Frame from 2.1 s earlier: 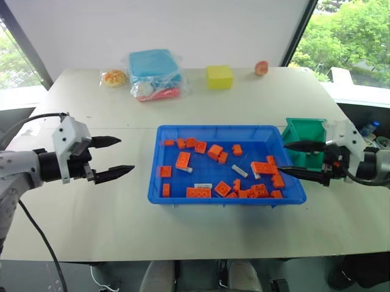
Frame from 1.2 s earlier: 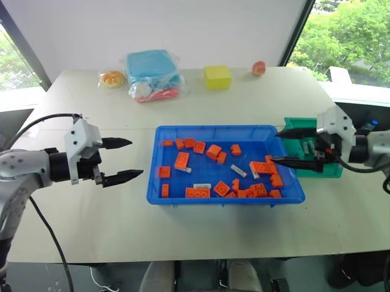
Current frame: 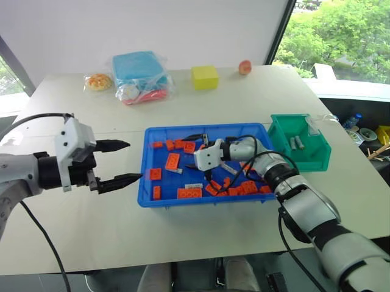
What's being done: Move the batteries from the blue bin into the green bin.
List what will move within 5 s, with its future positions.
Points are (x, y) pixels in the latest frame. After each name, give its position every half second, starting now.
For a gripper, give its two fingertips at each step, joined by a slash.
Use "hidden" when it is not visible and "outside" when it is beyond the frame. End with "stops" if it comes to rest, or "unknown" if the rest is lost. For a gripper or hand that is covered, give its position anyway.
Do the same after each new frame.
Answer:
grey battery: (174, 169) (172, 173) (170, 175) (170, 174) (170, 173) (170, 171) (183, 163) (251, 130) (294, 141) hidden hidden
left gripper: (130, 145)/(143, 175) (131, 144)/(144, 174) (132, 144)/(145, 174) (134, 143)/(146, 174) (133, 147)/(143, 178) (132, 151)/(142, 182) (135, 150)/(144, 181) (145, 152)/(151, 180) (154, 148)/(159, 177) (155, 149)/(160, 179) (150, 147)/(157, 177)
right gripper: (182, 140)/(185, 165) (175, 147)/(178, 165) (175, 147)/(178, 159) (181, 146)/(182, 156) (174, 163)/(170, 176) (174, 169)/(170, 180) (186, 162)/(184, 166) (253, 127)/(250, 132) (285, 131)/(282, 138) (237, 131)/(231, 154) (201, 157)/(208, 182)

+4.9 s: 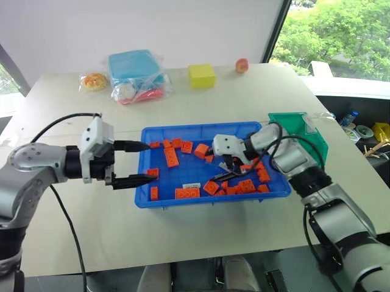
grey battery: (191, 186) (191, 185) (200, 179) (252, 166) (291, 159) hidden hidden hidden hidden hidden hidden
grey battery: (227, 168) (227, 168) hidden hidden (228, 168) (229, 168) (229, 165) (284, 147) hidden hidden hidden
left gripper: (151, 147)/(158, 176) (148, 146)/(155, 176) (148, 142)/(155, 171) (152, 141)/(159, 170) (155, 140)/(161, 169) (156, 140)/(163, 170) (156, 140)/(163, 170) (156, 138)/(163, 168) (159, 137)/(165, 166) (158, 136)/(165, 165) (156, 134)/(164, 164)
right gripper: (204, 155)/(210, 180) (193, 166)/(200, 187) (203, 173)/(203, 180) (253, 155)/(251, 159) (286, 132)/(284, 134) (248, 152)/(241, 163) (228, 159)/(223, 167) (284, 132)/(276, 138) (277, 128)/(271, 147) (258, 142)/(257, 165) (245, 154)/(247, 171)

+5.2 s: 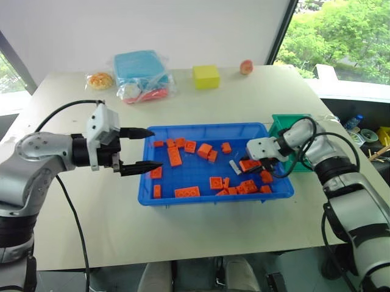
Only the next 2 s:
grey battery: (235, 167) (219, 172) (217, 173) (222, 167) (253, 139)
long orange brick: (251, 164) (204, 155) (196, 169) stops
square orange brick: (216, 183) (213, 184) (212, 184) (208, 185) (207, 187)
right gripper: (240, 159)/(243, 173) (199, 142)/(198, 159) (205, 154)/(201, 172) (222, 159)/(215, 169) (252, 136)/(249, 140)

